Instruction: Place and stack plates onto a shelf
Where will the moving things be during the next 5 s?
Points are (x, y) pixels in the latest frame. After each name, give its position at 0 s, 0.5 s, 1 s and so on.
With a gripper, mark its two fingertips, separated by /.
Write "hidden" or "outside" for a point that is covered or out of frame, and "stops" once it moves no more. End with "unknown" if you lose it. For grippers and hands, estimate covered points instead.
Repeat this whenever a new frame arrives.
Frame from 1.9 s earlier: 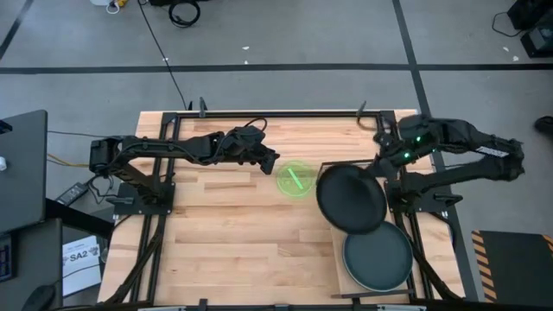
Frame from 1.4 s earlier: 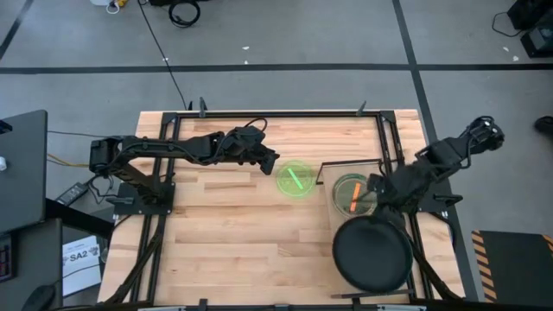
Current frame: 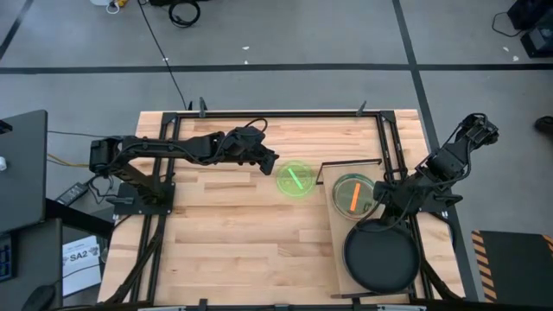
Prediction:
robot's left gripper: (274, 152)/(279, 155) (274, 152)/(279, 155) (274, 152)/(279, 155) (274, 152)/(279, 155) (274, 152)/(278, 156) (271, 155)/(276, 158) (272, 163)/(277, 167) (272, 167)/(278, 170) (274, 169)/(279, 171) stops
robot's right gripper: (381, 226)/(381, 225) (381, 228)/(381, 223) (382, 229)/(381, 221) (392, 227)/(392, 218) (394, 218)/(394, 209) (383, 197)/(382, 189) (369, 170)/(367, 159) (355, 150)/(357, 139) (338, 151)/(341, 141) (325, 149)/(328, 140) (321, 151)/(324, 141)

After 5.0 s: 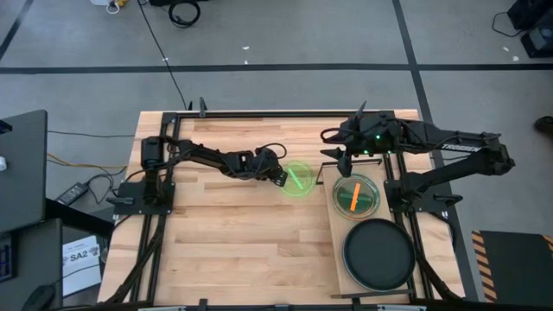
translucent green plate: (296, 179) (296, 179) (296, 180) (291, 179) (285, 176) (291, 165) (296, 160) stops
robot's left gripper: (276, 171)/(281, 174) (278, 173)/(282, 175) (279, 173)/(279, 173) (274, 171)/(275, 171) (271, 163)/(271, 163) (272, 150)/(272, 150) (276, 145)/(276, 145) stops
robot's right gripper: (321, 151)/(324, 141) (321, 150)/(324, 141) (321, 150)/(324, 141) (321, 150)/(324, 141) (321, 144)/(325, 135) (318, 143)/(322, 136) (318, 144)/(321, 138) (309, 152)/(312, 146) (311, 148)/(313, 144) stops

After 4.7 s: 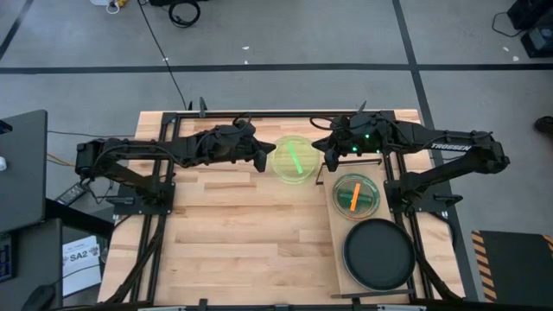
translucent green plate: (296, 159) (296, 159) (298, 154) (312, 147) (332, 152) (353, 171) (357, 184) (357, 193) stops
robot's right gripper: (312, 146)/(312, 145) (313, 144)/(313, 143) (315, 137)/(315, 137) (322, 125)/(322, 124) (348, 136)/(348, 136) (367, 156)/(367, 155) (366, 164)/(366, 164) (364, 174)/(364, 173) (364, 175)/(365, 174) (363, 175)/(366, 168) (339, 163)/(340, 155)

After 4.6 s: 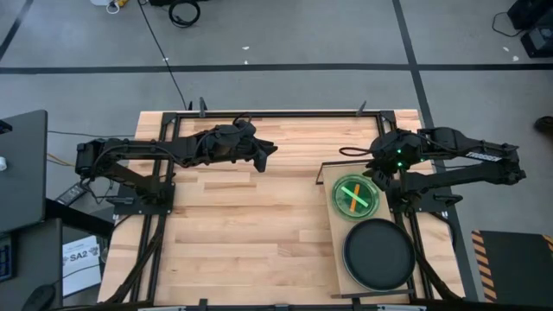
robot's left gripper: (273, 143)/(277, 147) (281, 146)/(284, 151) (272, 153)/(273, 156) (231, 151)/(231, 153) (215, 159)/(215, 160) (209, 165)/(209, 165) (208, 168)/(208, 169) (212, 172)/(212, 172) stops
robot's right gripper: (363, 175)/(366, 168) (330, 160)/(332, 152) (323, 154)/(322, 152) (357, 144)/(357, 143) (371, 152)/(371, 151) (374, 159)/(374, 158) (382, 160)/(382, 159) (374, 162)/(374, 162) (360, 169)/(360, 168) (351, 174)/(351, 173) (349, 175)/(349, 174)

